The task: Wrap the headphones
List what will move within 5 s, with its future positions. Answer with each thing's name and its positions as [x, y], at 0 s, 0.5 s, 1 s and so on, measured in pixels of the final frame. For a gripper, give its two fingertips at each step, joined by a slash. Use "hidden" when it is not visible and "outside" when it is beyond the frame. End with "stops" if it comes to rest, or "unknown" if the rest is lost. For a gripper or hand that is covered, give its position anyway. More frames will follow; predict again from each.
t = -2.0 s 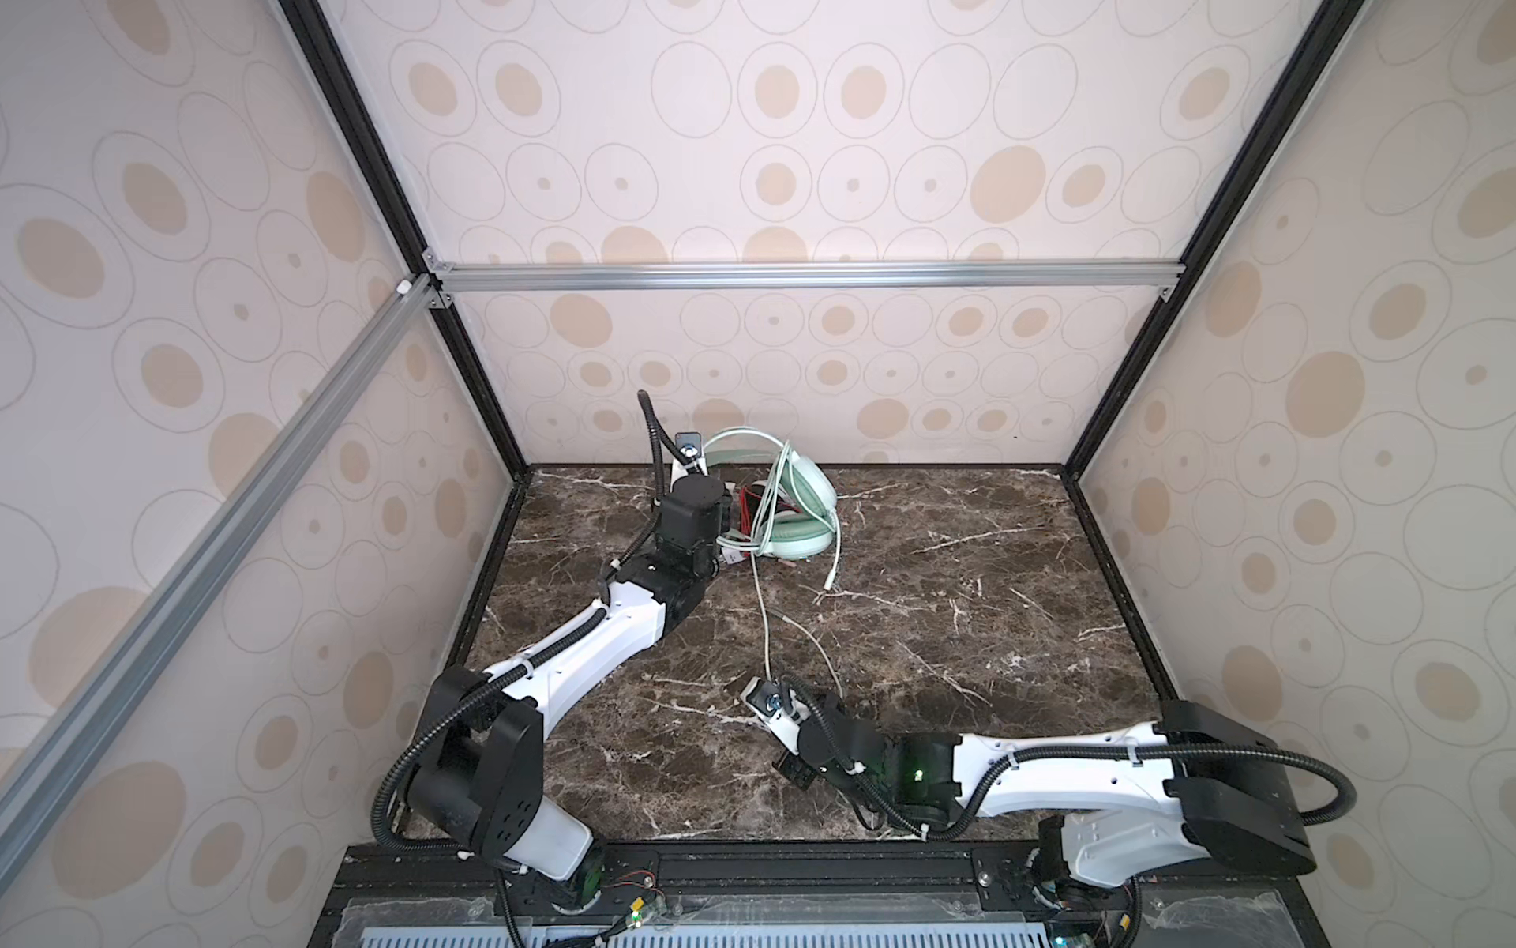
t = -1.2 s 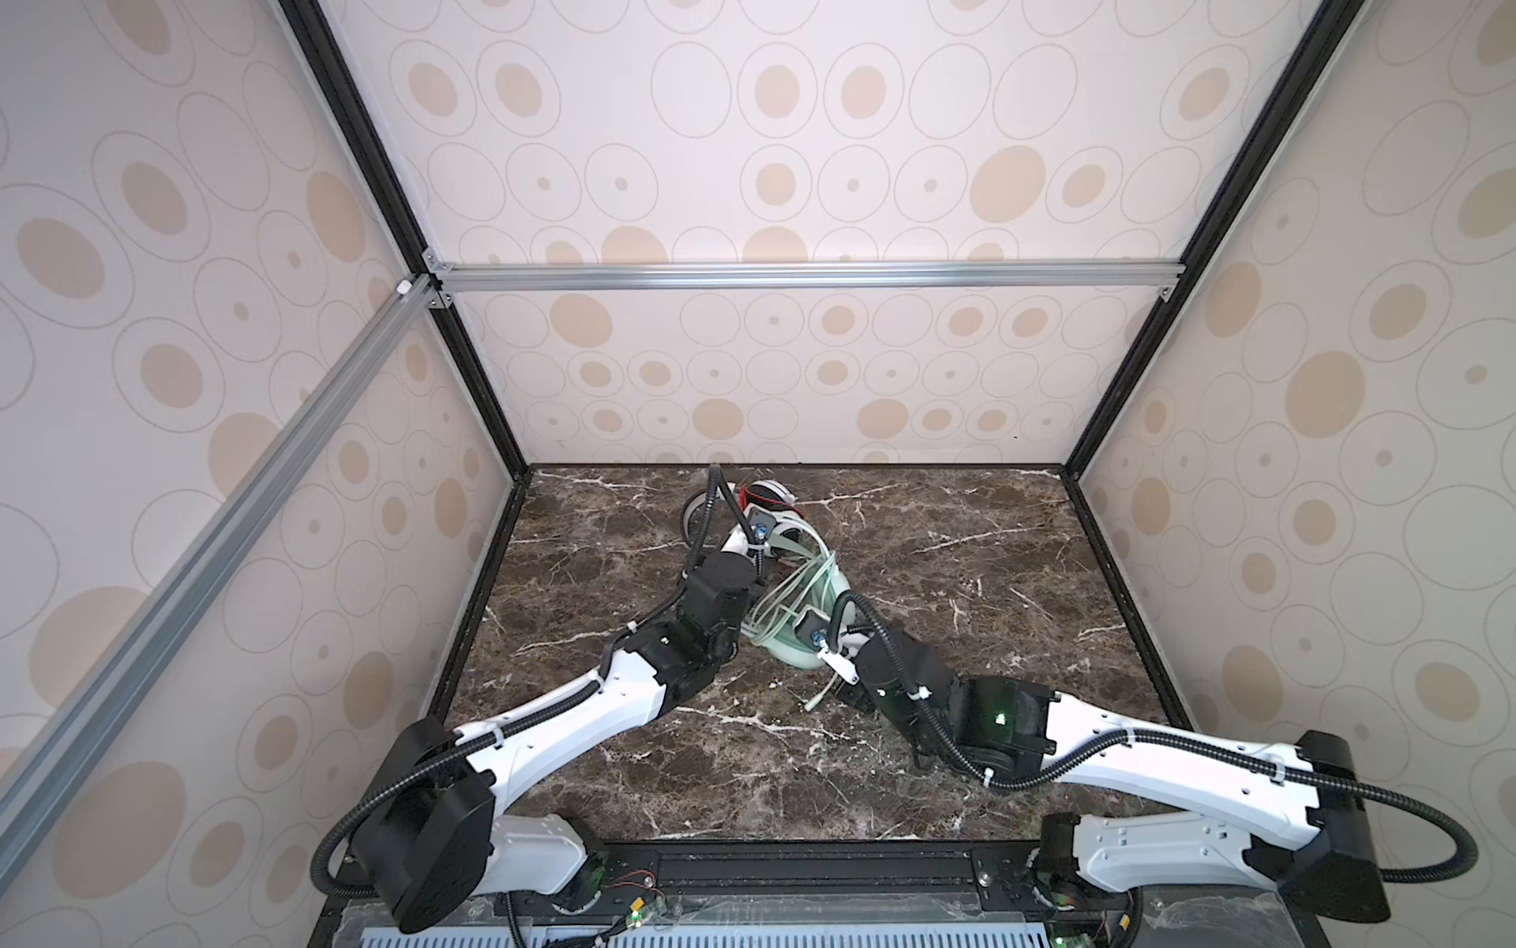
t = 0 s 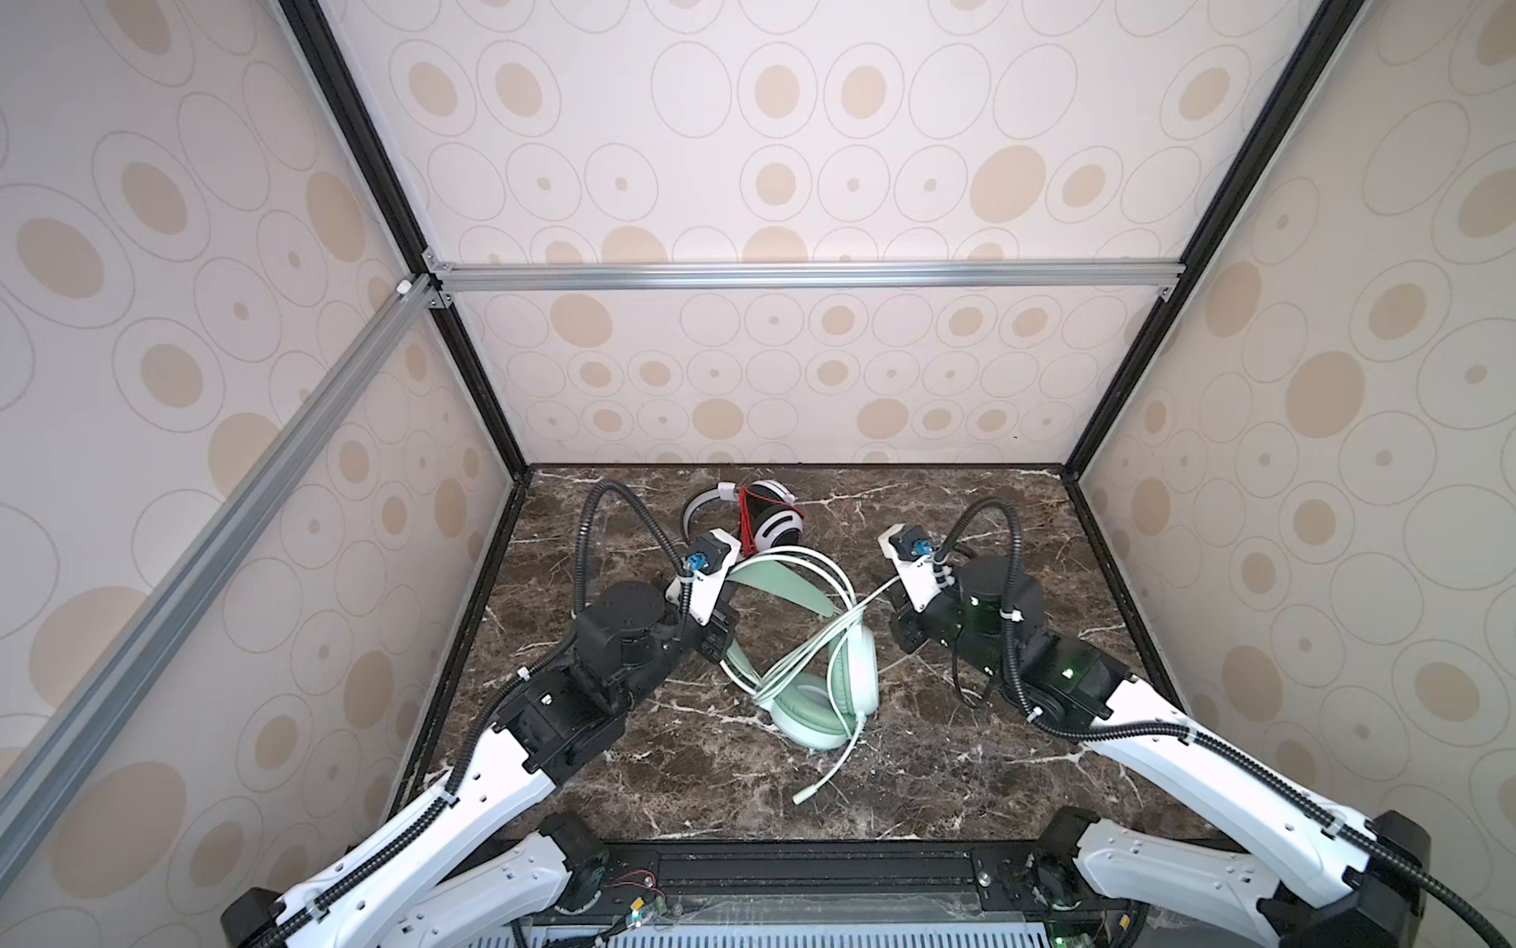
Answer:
mint green headphones: [803, 654] [819, 631] [835, 608] [850, 585] [842, 553] [823, 521] [834, 483] [842, 470] [840, 472] [833, 483] [807, 527]
left gripper: [723, 614]/[732, 628] [734, 578]/[738, 595] [745, 543]/[745, 562] [756, 507]/[751, 529] [743, 490]/[740, 511] [720, 473]/[721, 494] [731, 462]/[738, 482] [741, 461]/[750, 479] [740, 463]/[749, 480] [738, 473]/[748, 489] [736, 516]/[745, 526]
right gripper: [893, 626]/[898, 619] [903, 634]/[908, 626] [914, 641]/[918, 634] [924, 649]/[929, 642] [897, 650]/[902, 643] [860, 632]/[867, 625] [837, 638]/[844, 633] [823, 654]/[830, 649] [808, 658]/[815, 653] [796, 662]/[803, 657] [798, 668]/[805, 662]

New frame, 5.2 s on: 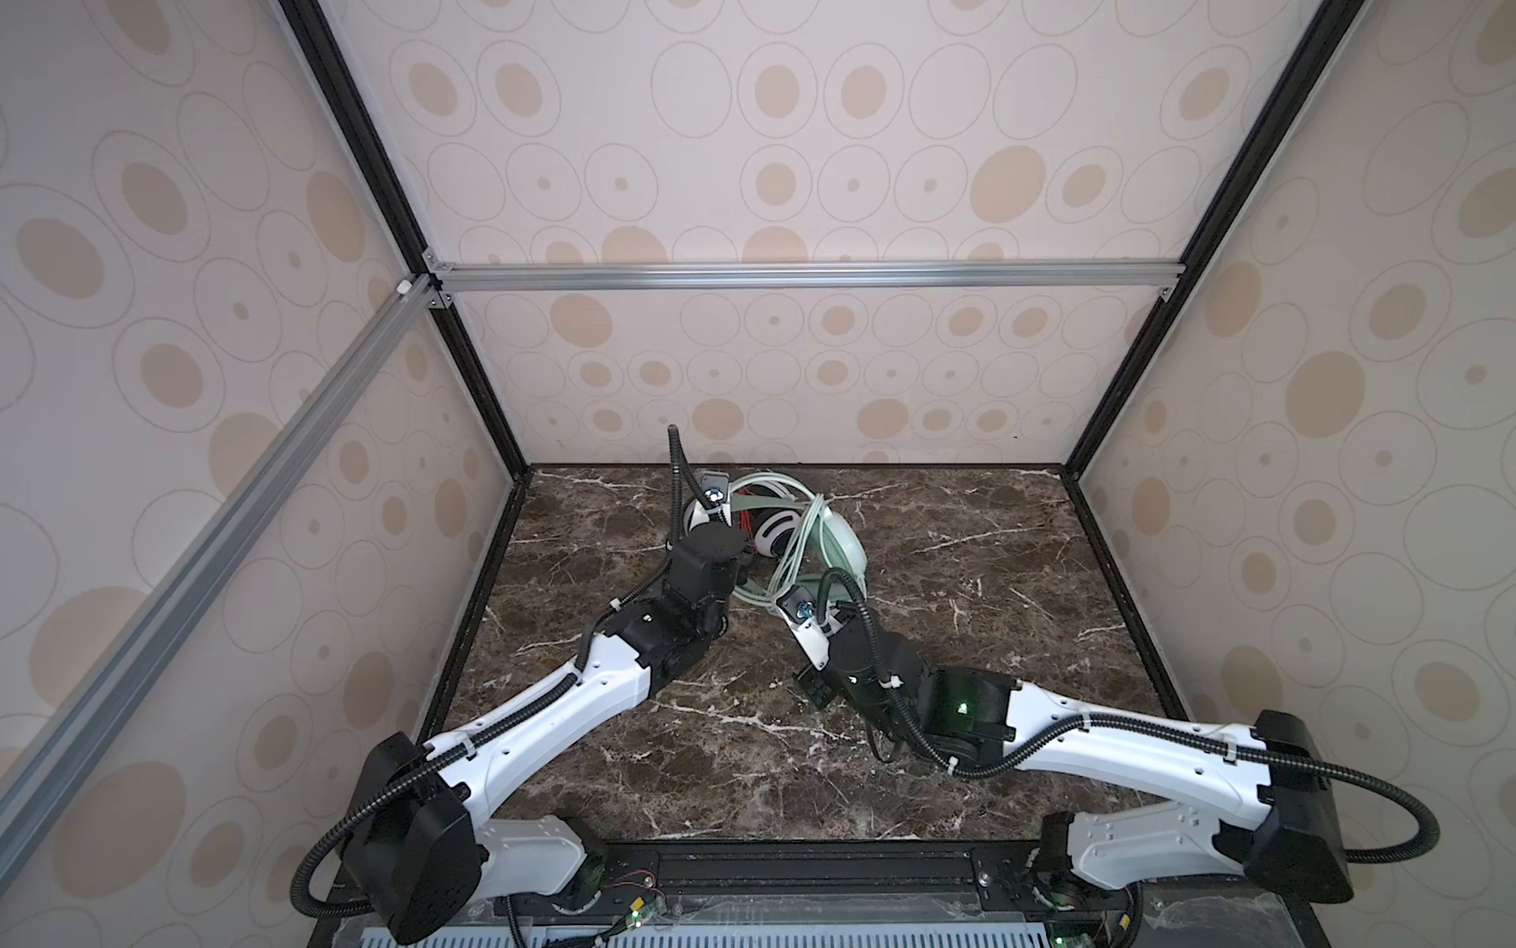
mint green headphones: [796, 545] [794, 585] [803, 611] [810, 626] [812, 643] [815, 656] [813, 660] [814, 659] [822, 648] [837, 635] [867, 614]
left gripper: [734, 533]/[744, 540] [737, 568]/[746, 577] [746, 588]/[755, 598] [752, 594]/[761, 603] [756, 600]/[766, 609] [760, 604]/[769, 613] [759, 603]/[769, 613] [765, 599]/[775, 608] [775, 588]/[784, 597] [787, 580]/[795, 589] [816, 567]/[819, 578]
right gripper: [798, 671]/[805, 664] [808, 673]/[815, 665] [830, 664]/[835, 657] [847, 655]/[852, 648] [858, 652]/[863, 645] [869, 649]/[873, 642] [880, 648]/[885, 641] [891, 646]/[895, 638] [901, 635]/[902, 624] [921, 634]/[921, 614] [945, 637]/[947, 610]

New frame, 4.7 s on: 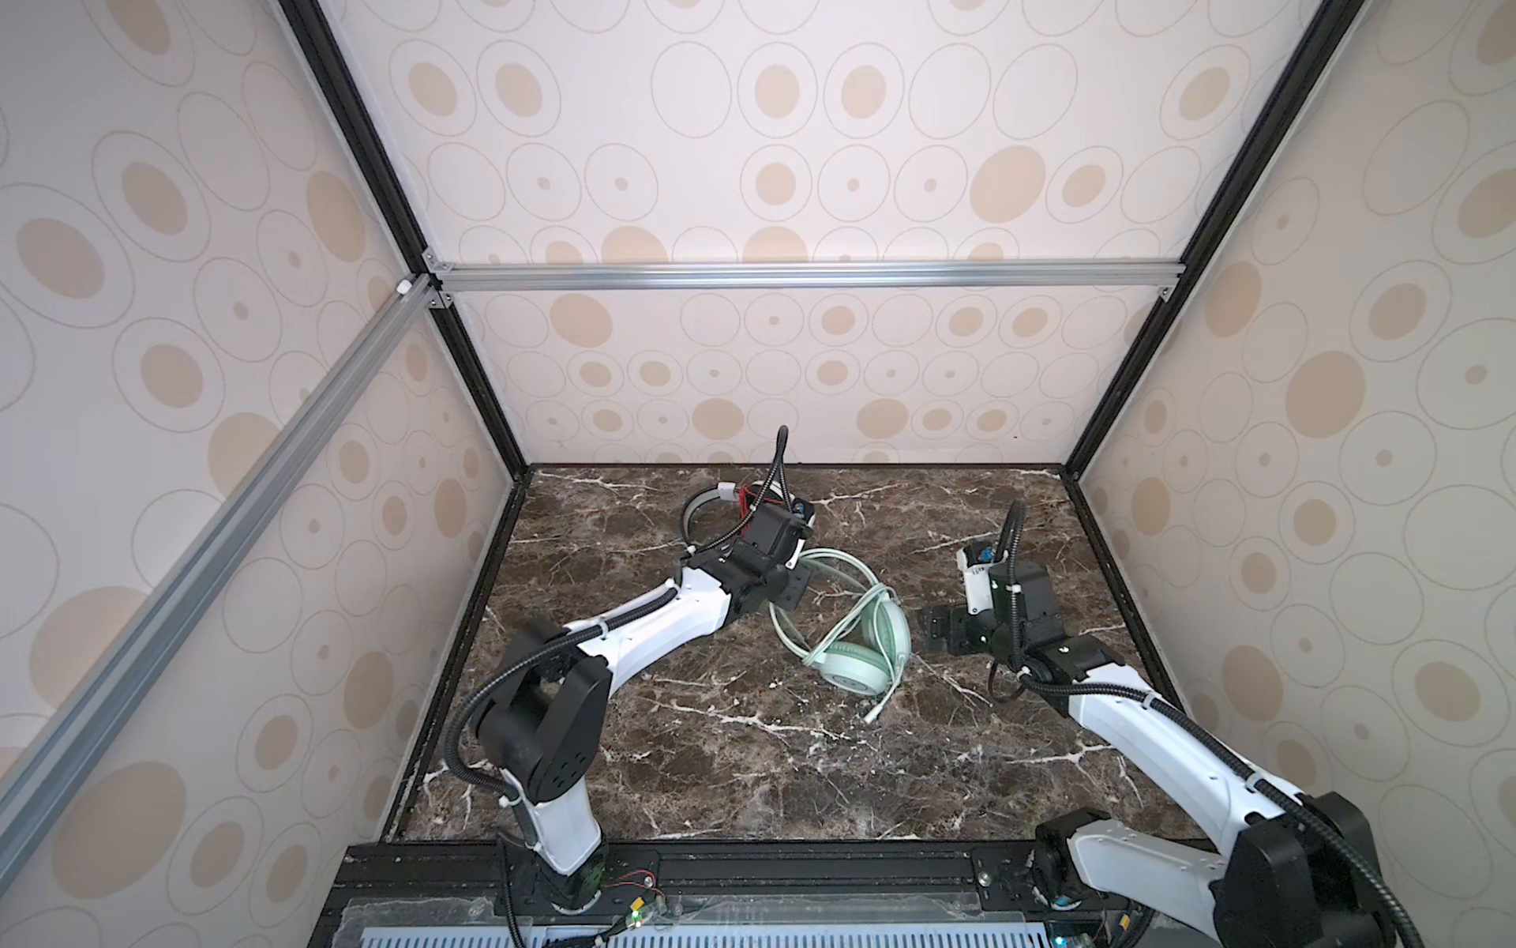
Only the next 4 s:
mint green headphones: [846, 628] [881, 604] stops
left gripper: [793, 576]/[801, 585] [831, 562]/[831, 574] [838, 559]/[838, 571] [845, 553]/[845, 571] [859, 562]/[855, 592] [733, 611]/[730, 640] [641, 617]/[642, 647] stops
right gripper: [931, 640]/[931, 614] [955, 635]/[957, 607] [950, 628]/[952, 600] [956, 632]/[958, 602] [972, 650]/[979, 619] [978, 645]/[984, 615] [971, 628]/[976, 600] stops

